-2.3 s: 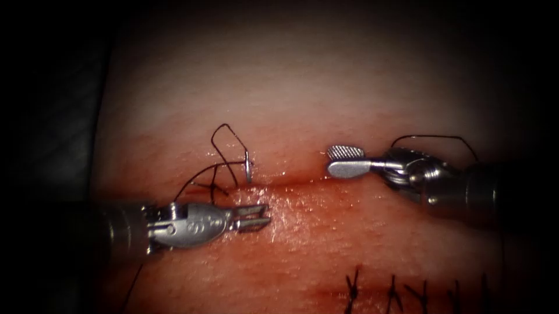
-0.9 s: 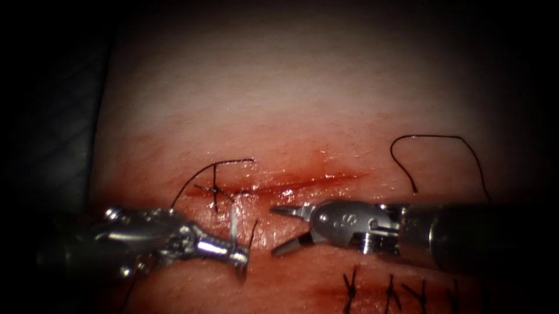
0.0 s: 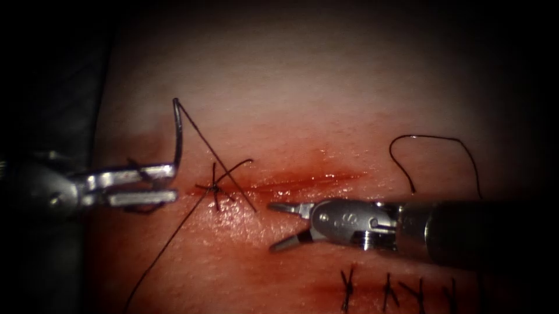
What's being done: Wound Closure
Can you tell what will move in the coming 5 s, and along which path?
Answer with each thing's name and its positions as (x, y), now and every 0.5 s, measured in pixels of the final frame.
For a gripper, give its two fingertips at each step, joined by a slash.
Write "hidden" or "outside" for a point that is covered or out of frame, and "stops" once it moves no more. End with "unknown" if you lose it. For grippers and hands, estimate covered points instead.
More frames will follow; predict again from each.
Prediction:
curved suture needle: (169, 150) (133, 139) (150, 188) (153, 201) (152, 222) (151, 244) (141, 241) (127, 221) (112, 201) stops
black suture thread: (258, 190) (250, 182) (258, 188) (258, 188) (262, 203) (267, 217) (265, 220) (259, 217) (253, 214) (250, 217) (247, 220)
left gripper: (176, 168)/(176, 196) (129, 154)/(134, 181) (148, 221)/(152, 241) (148, 236)/(153, 257) (147, 259)/(152, 278) (146, 281)/(151, 299) (138, 276)/(144, 293) (126, 252)/(131, 269) (114, 228)/(119, 245) stops
right gripper: (267, 206)/(269, 249) (264, 204)/(260, 238) (249, 203)/(243, 242) (242, 203)/(240, 209) (239, 249)/(238, 253) (237, 296)/(237, 297) (241, 297)/(241, 299) (251, 269)/(250, 273) (260, 241)/(259, 248) (261, 231)/(262, 253) (261, 221)/(265, 258)

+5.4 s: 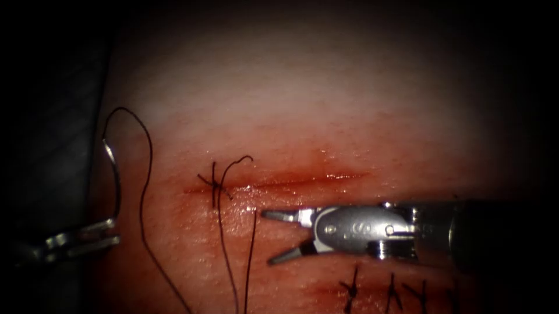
curved suture needle: (114, 196) (108, 176) (95, 142) (86, 122) (85, 126) (94, 131) (91, 131) (76, 131) (55, 131) (48, 133) (64, 139)
black suture thread: (245, 222) (226, 210) (230, 193) (227, 201) (225, 199) (230, 199) (232, 195) (236, 191) (241, 186) (243, 185) (240, 191)
left gripper: (114, 222)/(119, 239) (111, 197)/(114, 213) (98, 155)/(101, 171) (90, 140)/(93, 154) (87, 147)/(91, 161) (100, 152)/(103, 167) (95, 151)/(98, 165) (79, 151)/(83, 165) (56, 151)/(61, 165) (49, 151)/(54, 166) (67, 152)/(70, 168)
right gripper: (261, 214)/(267, 263) (248, 204)/(253, 235) (252, 221)/(252, 228) outside (263, 263)/(274, 311) (245, 200)/(257, 242) (250, 240)/(254, 257) (251, 267)/(254, 277) (249, 287)/(257, 300) (246, 273)/(256, 291) (242, 209)/(248, 234)

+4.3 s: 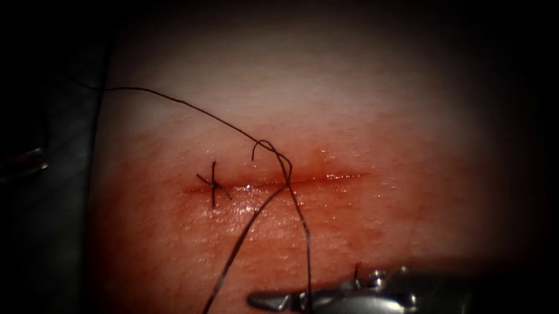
curved suture needle: (42, 131) (58, 137) (74, 140) (90, 140) (104, 142) (117, 144) (117, 145) (118, 146) (124, 143) (131, 139) (146, 115)
black suture thread: (245, 183) (241, 189) (232, 179) (219, 158) (222, 162) (224, 166) (223, 170) (222, 175) (223, 177) (225, 178) (229, 174)
left gripper: (42, 151)/(47, 166) (60, 152)/(64, 167) (77, 156)/(81, 171) (94, 161)/(97, 176) (109, 166)/(112, 181) (124, 171)/(128, 186) (124, 171)/(128, 186) (125, 172)/(128, 187) (130, 168)/(134, 183) (137, 163)/(141, 178) (151, 135)/(155, 148)
right gripper: (248, 299)/(259, 313) (244, 235)/(251, 257) (243, 230)/(247, 248) (247, 272)/(249, 283) (251, 238)/(258, 265) (255, 204)/(267, 247) (252, 242)/(259, 269) (249, 280)/(251, 290) outside outside outside

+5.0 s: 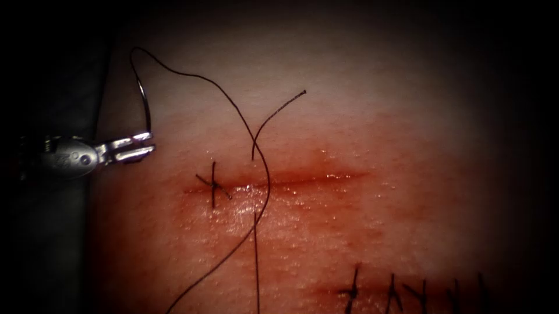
curved suture needle: (146, 115) (163, 94) (174, 92) (176, 97) (212, 68) (182, 49) (159, 33) (139, 39) (152, 39) (184, 47) (197, 66)
black suture thread: (229, 174) (231, 172) (232, 171) (234, 172) (255, 168) (228, 169) (199, 171) (164, 173) (158, 173) (166, 166) (173, 158)
left gripper: (151, 135)/(155, 148) (170, 113)/(172, 125) (180, 113)/(182, 125) (183, 120)/(184, 132) (221, 85)/(223, 97) (188, 67)/(189, 79) (162, 51)/(164, 64) (144, 57)/(146, 70) (163, 59)/(165, 71) (191, 56)/(194, 79) (195, 59)/(201, 99)
right gripper: outside (288, 244)/(294, 295) (262, 188)/(267, 235) (272, 184)/(273, 197) (327, 133)/(327, 140) (288, 135)/(287, 142) (234, 145)/(232, 153) (142, 165)/(140, 172) (113, 172)/(117, 201) (132, 198)/(138, 247) (166, 225)/(172, 278)

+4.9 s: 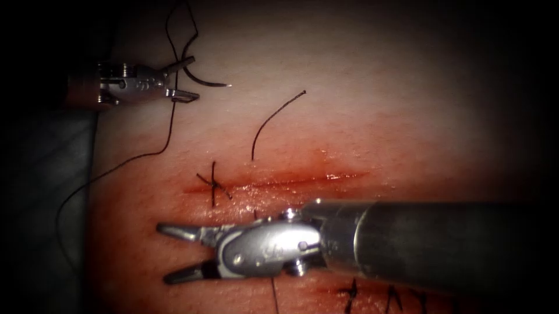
left gripper: (194, 58)/(198, 98) (197, 60)/(211, 104) (218, 144)/(224, 177) (242, 213)/(243, 243) (252, 260)/(252, 289) (251, 267)/(250, 294) (251, 272)/(250, 298) (251, 275)/(250, 302) (252, 276)/(251, 305) (282, 287)/(280, 310) (312, 299)/(310, 313)
right gripper: (157, 228)/(163, 280) (201, 216)/(205, 270) (305, 168)/(305, 227) (308, 128)/(298, 168) (291, 97)/(273, 114) (265, 103)/(253, 113) (242, 114)/(240, 118) (250, 106)/(245, 120) (297, 87)/(283, 127) (321, 123)/(311, 166) (344, 159)/(339, 205)

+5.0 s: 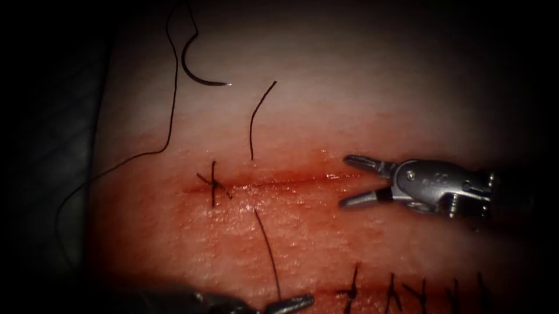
left gripper: (312, 299)/(310, 313) (304, 294)/(303, 296) (285, 257)/(284, 263) (279, 238)/(278, 246) (276, 234)/(275, 243) (273, 233)/(264, 263) (271, 241)/(251, 297) (268, 274)/(246, 313) (269, 276)/(245, 311) (274, 293)/(260, 310) (246, 278)/(245, 284)
right gripper: (344, 159)/(339, 205) (327, 167)/(324, 213) (294, 180)/(296, 228) (251, 177)/(256, 223) (234, 185)/(237, 207) (251, 171)/(251, 178) (272, 138)/(272, 145) (279, 130)/(279, 136) (279, 129)/(279, 135) (279, 130)/(279, 136) (279, 135)/(279, 150)

